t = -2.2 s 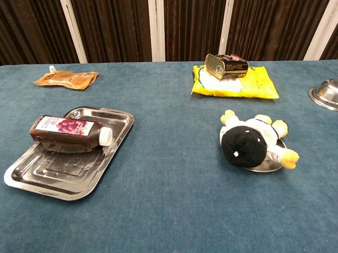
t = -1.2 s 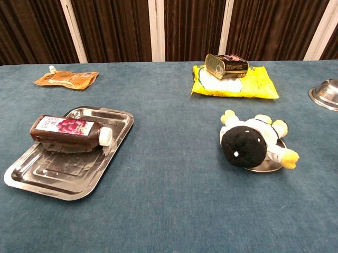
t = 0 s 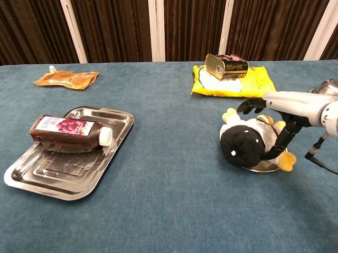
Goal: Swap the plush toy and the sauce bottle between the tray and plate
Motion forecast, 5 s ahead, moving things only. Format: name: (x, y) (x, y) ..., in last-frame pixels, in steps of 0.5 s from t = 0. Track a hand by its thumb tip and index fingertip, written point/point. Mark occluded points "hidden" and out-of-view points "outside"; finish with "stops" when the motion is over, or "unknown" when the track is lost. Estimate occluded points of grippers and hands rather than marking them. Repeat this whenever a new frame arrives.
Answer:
black and white plush toy: (255, 141) (250, 136) (214, 102) (177, 106) (172, 116) stops
dark bottle with grape label: (70, 132) (70, 132) (70, 132) (70, 132) (70, 132) (70, 132) (70, 132) (70, 132) (70, 132) (67, 132) (98, 127)
left hand: outside outside outside outside outside outside outside (56, 157)/(90, 111) (63, 150)/(89, 118) (63, 145)/(83, 119) (92, 142)/(114, 112)
right hand: (261, 158)/(238, 111) (256, 153)/(240, 111) (217, 120)/(206, 79) (180, 121)/(171, 80) (204, 121)/(185, 73) outside outside outside outside outside outside

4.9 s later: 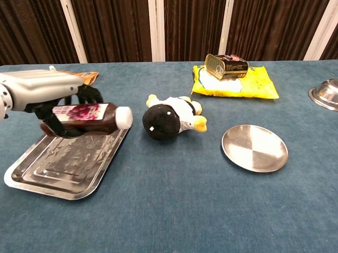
black and white plush toy: (172, 116) (172, 116) (172, 116) (172, 116) (172, 116) (181, 120) (180, 119) (130, 84) (84, 105) (81, 125) (81, 125)
dark bottle with grape label: (84, 120) (151, 158) (172, 178) stops
left hand: (80, 134)/(100, 105) (142, 174)/(167, 142) (164, 198)/(206, 148) (170, 124)/(209, 61) (164, 116)/(185, 72) (185, 137)/(208, 98) (187, 135)/(200, 110) (140, 96)/(154, 72) (88, 118)/(111, 92) (71, 144)/(108, 98) (36, 115)/(76, 57)

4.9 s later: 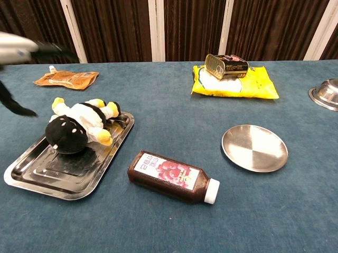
dark bottle with grape label: (172, 178) (172, 178) (172, 178) (172, 178) (172, 178) (172, 178) (176, 177) (200, 144) (238, 131) (260, 136) (265, 140)
right hand: outside (323, 164)/(291, 96) (228, 201)/(196, 129) (186, 204)/(170, 136) (175, 198)/(170, 141) (166, 200)/(165, 152) (168, 195)/(170, 154) (191, 159)/(195, 122) (229, 144)/(231, 110) (252, 147)/(253, 116) (259, 149)/(254, 102)

